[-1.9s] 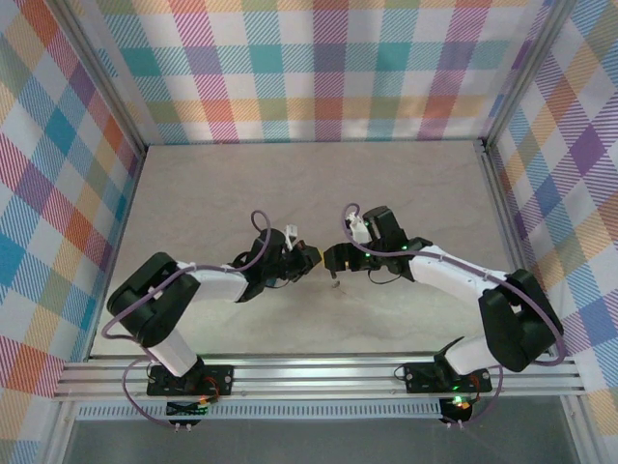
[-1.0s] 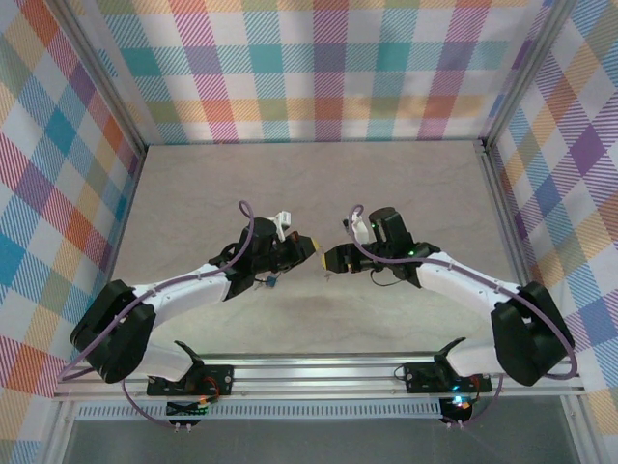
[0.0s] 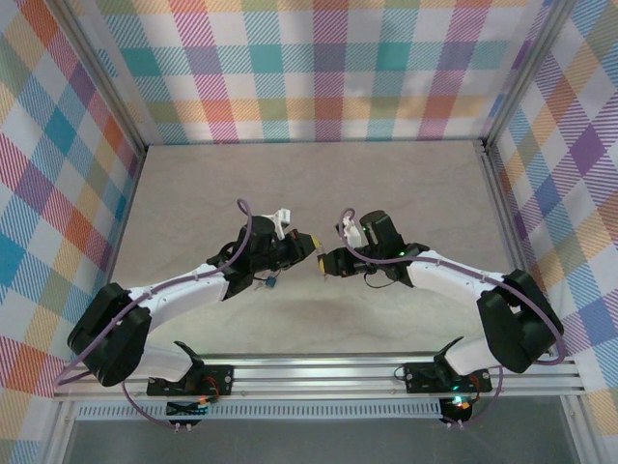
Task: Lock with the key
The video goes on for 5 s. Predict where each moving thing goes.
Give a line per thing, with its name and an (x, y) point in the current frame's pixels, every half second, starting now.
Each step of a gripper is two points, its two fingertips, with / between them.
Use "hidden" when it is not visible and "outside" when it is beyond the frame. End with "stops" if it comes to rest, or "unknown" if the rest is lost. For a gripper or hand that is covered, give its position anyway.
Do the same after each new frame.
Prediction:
black padlock: (321, 255) (321, 256) (322, 258) (323, 262) (322, 265) (320, 269) (317, 270) stops
silver keys on ring: (324, 275) (324, 275) (325, 278) (326, 282) (327, 284) (324, 290) stops
robot's left gripper: (317, 244)/(317, 244) (316, 243)/(316, 243) (317, 246)/(317, 246) (316, 250)/(316, 250) (315, 251)/(315, 251) (308, 240)/(312, 239) (318, 242)/(318, 243) (323, 253)/(320, 255) (322, 254)/(320, 255) stops
robot's right gripper: (321, 265)/(325, 265) (322, 263)/(323, 263) (324, 270)/(325, 269) (325, 275)/(325, 274) (325, 275)/(326, 275) (324, 278)/(324, 278) stops

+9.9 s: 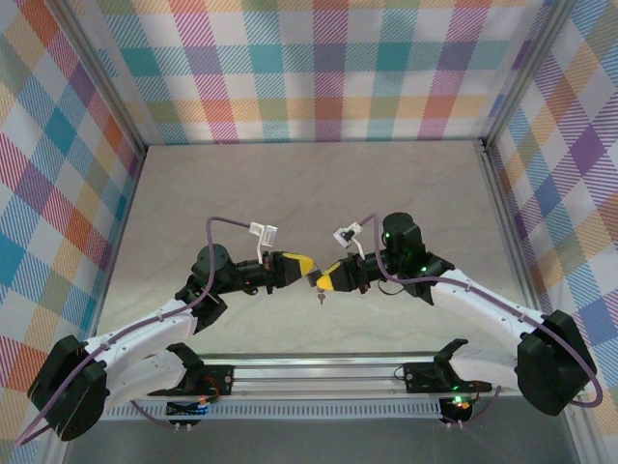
black padlock: (314, 275) (313, 265) (314, 262) (314, 258) (315, 255) (318, 261) (320, 279) (322, 264) (329, 253) (332, 248) (336, 244)
silver keys on ring: (321, 294) (321, 278) (323, 283) (323, 275) (324, 269) (326, 279) (326, 291) (329, 277) (337, 268) (341, 263) (345, 258)
robot's left gripper: (314, 265)/(314, 265) (313, 257)/(314, 257) (314, 255)/(314, 255) (314, 250)/(314, 250) (314, 249)/(314, 249) (316, 254)/(316, 254) (320, 271)/(320, 271) (318, 254)/(318, 254) (329, 239)/(329, 239) (333, 236)/(333, 236) (334, 232)/(334, 232)
robot's right gripper: (319, 282)/(319, 281) (319, 270)/(319, 269) (320, 266)/(320, 266) (320, 258)/(320, 258) (321, 258)/(321, 258) (322, 255)/(323, 253) (327, 238)/(333, 229) (346, 253)/(363, 245) (349, 255)/(358, 251) (350, 251)/(355, 249) (347, 253)/(352, 253)

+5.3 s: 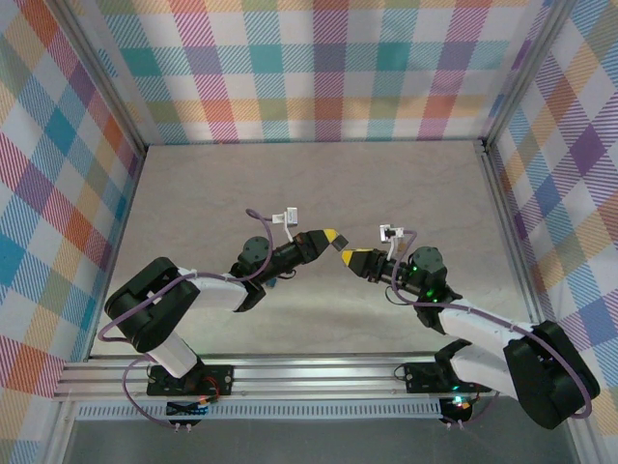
black padlock: (338, 242) (337, 240) (336, 238) (335, 236) (334, 238) (333, 240) (329, 238) (324, 237) (324, 242) (322, 251) (322, 248)
silver keys on ring: (347, 255) (345, 253) (344, 252) (343, 251) (342, 252) (342, 253) (352, 256) (363, 258) (365, 268) stops
robot's left gripper: (334, 232)/(334, 232) (334, 231)/(334, 231) (333, 230)/(333, 230) (332, 228)/(332, 228) (328, 227)/(328, 227) (328, 229)/(328, 229) (318, 218)/(318, 218) (315, 222)/(315, 222) (321, 234)/(321, 233) (319, 244)/(319, 244) (319, 241)/(319, 241)
robot's right gripper: (344, 253)/(348, 252) (345, 250)/(347, 249) (344, 248)/(346, 248) (344, 245)/(344, 245) (344, 245)/(344, 245) (346, 249)/(346, 249) (351, 262)/(351, 262) (362, 261)/(362, 261) (369, 268)/(369, 268) stops

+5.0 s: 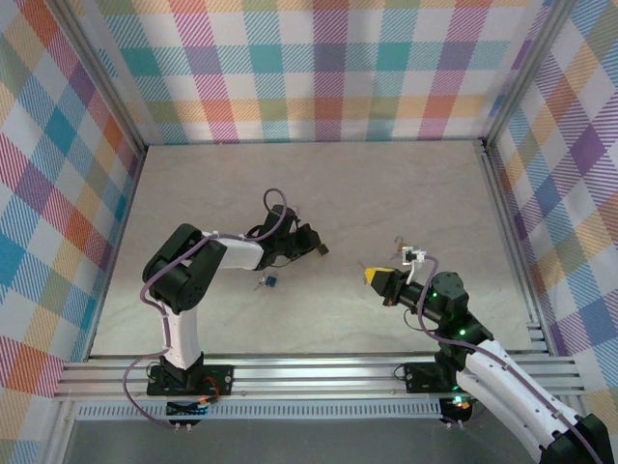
silver keys on ring: (364, 271) (364, 271) (363, 271) (357, 262) (350, 250) (345, 245) (342, 243) (339, 242) (336, 247) stops
robot's left gripper: (319, 241)/(319, 241) (318, 241)/(321, 239) (313, 241)/(320, 238) (302, 214)/(316, 208) (281, 185)/(314, 183) (236, 207)/(272, 208) (224, 209)/(261, 209) stops
robot's right gripper: (367, 271)/(367, 271) (367, 271)/(367, 271) (367, 272)/(367, 272) (363, 263)/(363, 263) (352, 249)/(352, 249) (347, 242)/(347, 242) (345, 240)/(345, 240) (341, 239)/(341, 239) (337, 246)/(337, 246) (333, 247)/(333, 247) (330, 246)/(332, 247)

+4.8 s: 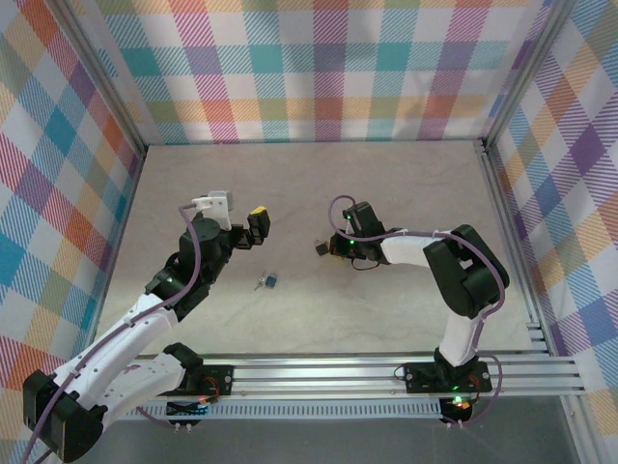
robot's right gripper: (332, 246)/(332, 246) (327, 247)/(335, 248) (329, 228)/(355, 231) (366, 232)/(400, 238) (383, 238)/(415, 245) (389, 244)/(413, 249) (393, 249)/(413, 254) (396, 249)/(412, 253) (397, 249)/(411, 253) (396, 247)/(409, 251) (396, 247)/(406, 250)

